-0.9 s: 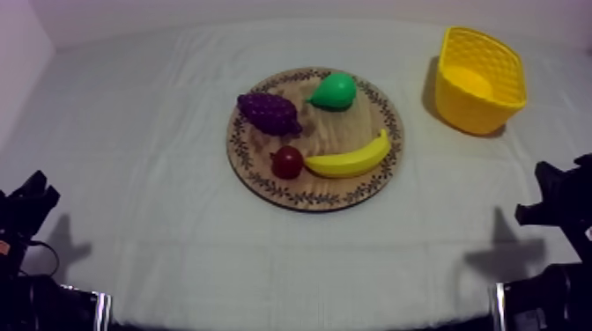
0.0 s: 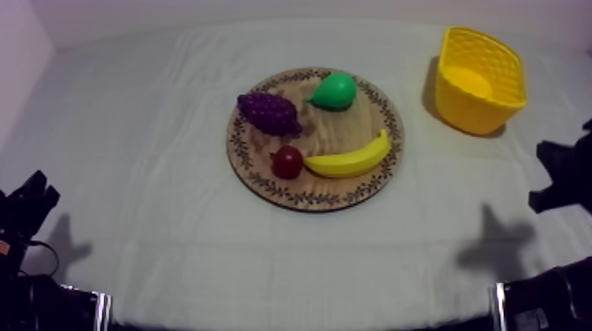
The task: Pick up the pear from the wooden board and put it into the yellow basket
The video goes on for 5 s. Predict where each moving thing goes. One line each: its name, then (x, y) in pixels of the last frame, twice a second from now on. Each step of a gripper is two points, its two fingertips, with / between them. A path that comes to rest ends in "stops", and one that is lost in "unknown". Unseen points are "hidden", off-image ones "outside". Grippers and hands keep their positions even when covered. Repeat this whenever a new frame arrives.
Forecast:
green pear: (334, 92) (334, 92) (334, 92) (334, 92) (334, 92) (334, 92) (334, 92) (330, 93) (354, 82) (466, 33) (504, 55)
right gripper: (538, 147)/(532, 202) (483, 33)/(525, 98) (405, 0)/(419, 12) (360, 51)/(381, 71) (354, 66)/(375, 68) (339, 71)/(352, 88) (335, 78)/(348, 110) (336, 81)/(343, 109) (364, 75)/(375, 102) (479, 43)/(499, 61) (509, 56)/(518, 74)

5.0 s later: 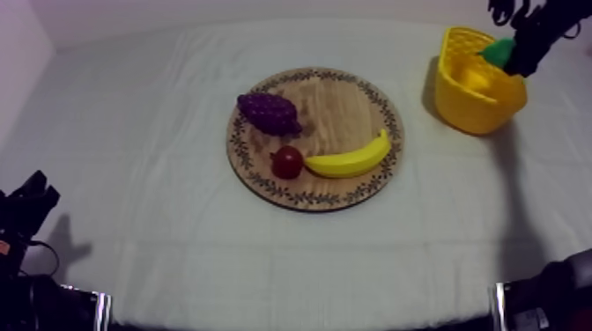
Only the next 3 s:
green pear: (504, 55) (497, 69) (490, 83) (481, 92) (471, 97) stops
right gripper: (509, 56)/(518, 74) (503, 54)/(508, 73) (497, 52)/(497, 72) (509, 79)/(505, 105) (532, 125)/(525, 161) (529, 178)/(513, 216) (536, 167)/(519, 205)

